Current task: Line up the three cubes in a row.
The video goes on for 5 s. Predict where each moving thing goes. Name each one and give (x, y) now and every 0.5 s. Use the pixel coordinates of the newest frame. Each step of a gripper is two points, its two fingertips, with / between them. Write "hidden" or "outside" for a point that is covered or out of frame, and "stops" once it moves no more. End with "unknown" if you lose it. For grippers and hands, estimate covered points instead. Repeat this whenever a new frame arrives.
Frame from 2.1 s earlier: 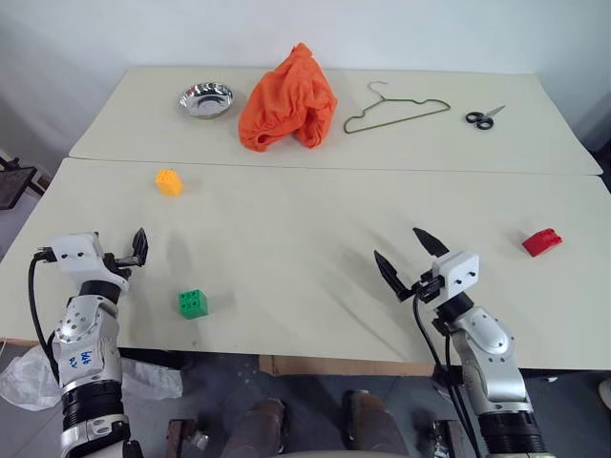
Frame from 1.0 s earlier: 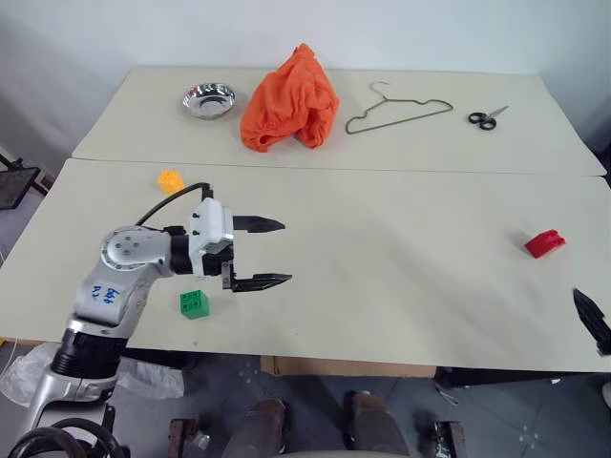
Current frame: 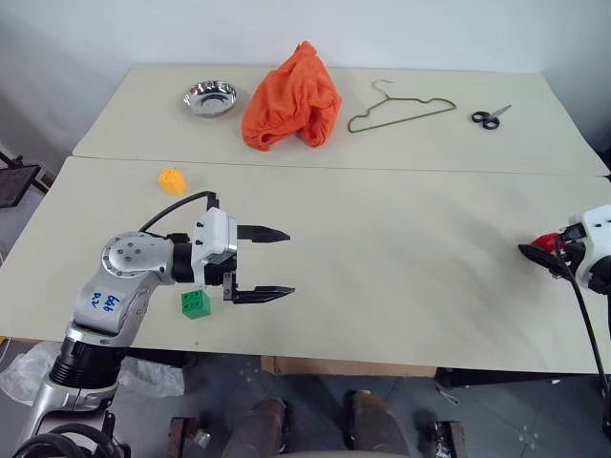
red toy block: (548, 245) (479, 255) (393, 268) (394, 274) (399, 275) (399, 276) (400, 277) (401, 278) (403, 278) stops
green toy block: (196, 304) (196, 304) (196, 304) (199, 302) (194, 305) (196, 305) (200, 305) (205, 304) (237, 288) (275, 268) (311, 260)
left gripper: (291, 238)/(296, 289) (280, 237)/(287, 286) (267, 239)/(277, 285) (257, 240)/(269, 285) (200, 229)/(221, 266) (170, 238)/(194, 271) (186, 260)/(203, 297) (202, 282)/(213, 323) (235, 266)/(245, 301) (278, 254)/(284, 282) (318, 251)/(321, 274)
right gripper: (517, 245)/(552, 236) (458, 261)/(473, 248) (379, 281)/(379, 263) (381, 288)/(378, 269) (383, 286)/(379, 250) (390, 292)/(386, 243) (403, 306)/(401, 254) (416, 320)/(417, 264) (423, 319)/(427, 265) (433, 316)/(441, 264) (440, 317)/(453, 267)

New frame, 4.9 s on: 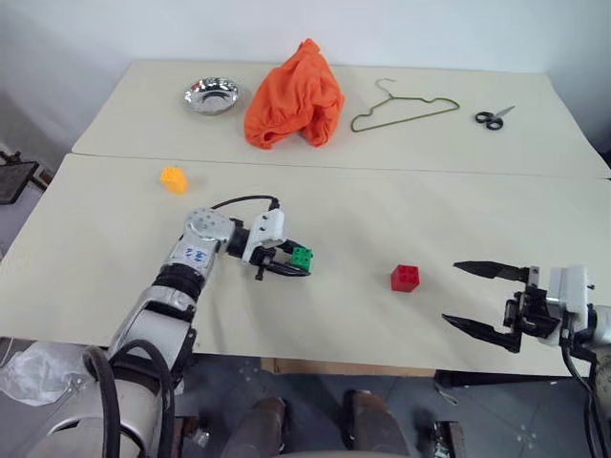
green toy block: (301, 260) (332, 261) stops
left gripper: (308, 251)/(311, 274) (320, 242)/(325, 270) (278, 220)/(282, 257) (200, 203)/(220, 234) (123, 211)/(159, 219) (101, 189)/(142, 189) (146, 176)/(181, 182) (166, 175)/(190, 179) (167, 173)/(180, 175) (155, 172)/(173, 174) (162, 168)/(188, 168)
right gripper: (441, 315)/(453, 264) (434, 320)/(448, 271) (425, 314)/(438, 265) (406, 295)/(421, 247) (384, 286)/(400, 238) (369, 280)/(387, 232) (365, 277)/(384, 227) (365, 279)/(385, 230) (367, 281)/(388, 233) stops

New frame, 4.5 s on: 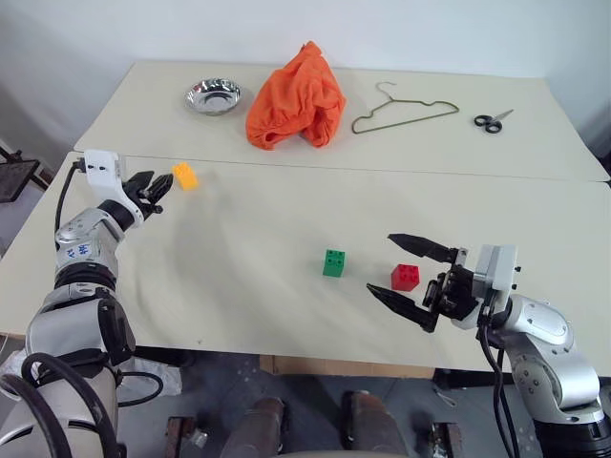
yellow toy block: (185, 176) (185, 176) (184, 176) (194, 168) (214, 178) (262, 232) (276, 246) (281, 252) (282, 259) stops
left gripper: (155, 172)/(173, 174) (162, 168)/(188, 168) (170, 164)/(203, 163) (183, 160)/(206, 159) (207, 170)/(219, 173) (263, 219)/(264, 239) (277, 233)/(277, 252) (283, 239)/(281, 257) (284, 245)/(283, 263) (270, 235)/(268, 269) (210, 234)/(215, 269)
right gripper: (366, 283)/(387, 237) (367, 282)/(386, 235) (368, 281)/(386, 234) (366, 279)/(386, 232) (369, 280)/(390, 234) (383, 292)/(402, 246) (389, 297)/(410, 251) (395, 299)/(417, 253) (400, 302)/(423, 256) (405, 301)/(424, 254) (433, 292)/(444, 241)

